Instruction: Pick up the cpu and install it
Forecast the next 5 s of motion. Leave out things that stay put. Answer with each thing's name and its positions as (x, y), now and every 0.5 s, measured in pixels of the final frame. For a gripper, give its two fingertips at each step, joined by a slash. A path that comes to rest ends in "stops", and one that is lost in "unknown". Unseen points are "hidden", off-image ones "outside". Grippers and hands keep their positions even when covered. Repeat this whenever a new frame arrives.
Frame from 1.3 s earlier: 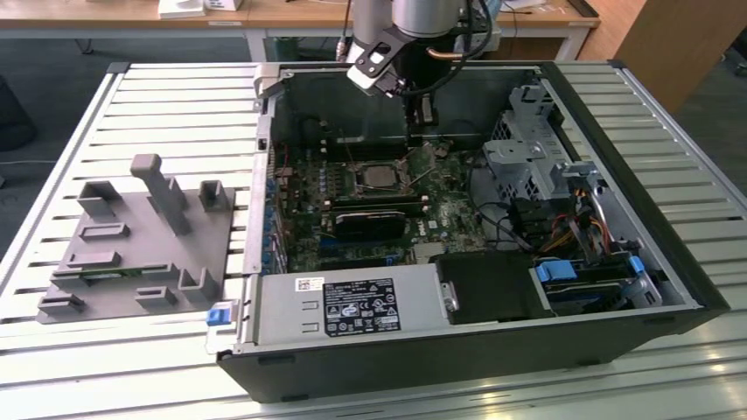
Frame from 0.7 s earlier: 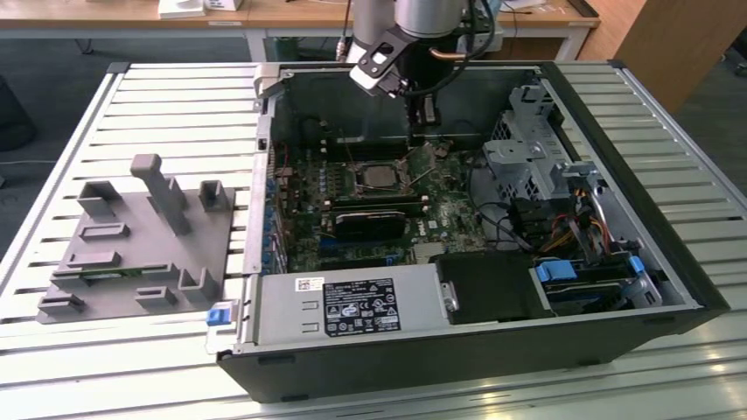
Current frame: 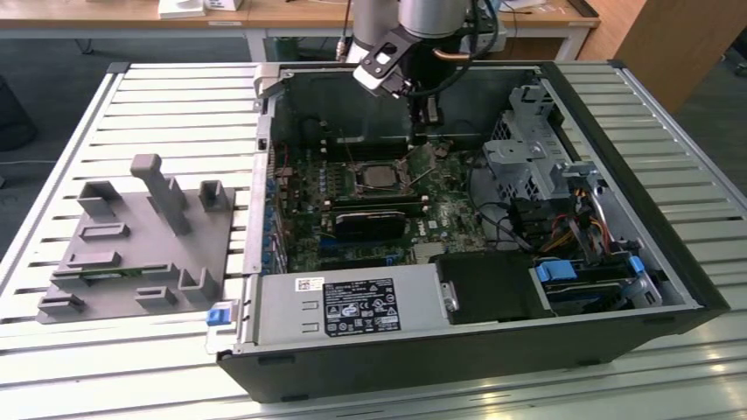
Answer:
gripper: (418, 159)/(417, 158) (419, 158)/(419, 158) (422, 158)/(422, 158) (424, 161)/(424, 160) (427, 162)/(427, 162) (430, 162)/(430, 162) (432, 162)/(431, 162) (434, 163)/(434, 162) stops

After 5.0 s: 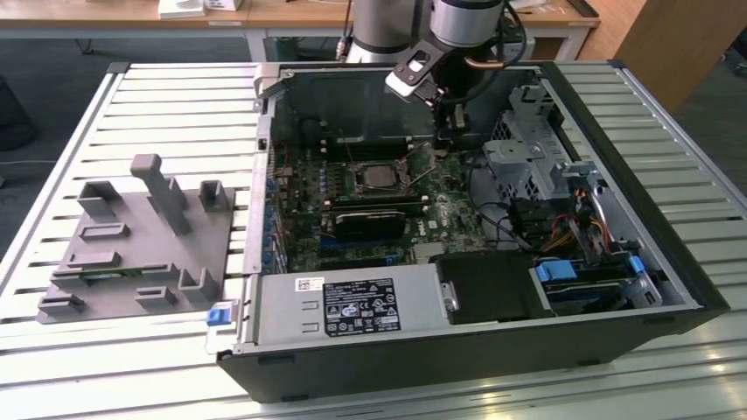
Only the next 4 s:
gripper: (440, 161)/(440, 161) (443, 162)/(443, 161) (445, 163)/(445, 163) (443, 167)/(443, 166) (439, 167)/(439, 166) (435, 167)/(435, 167) (427, 168)/(427, 167) (421, 168)/(421, 168) (420, 168)/(420, 168)

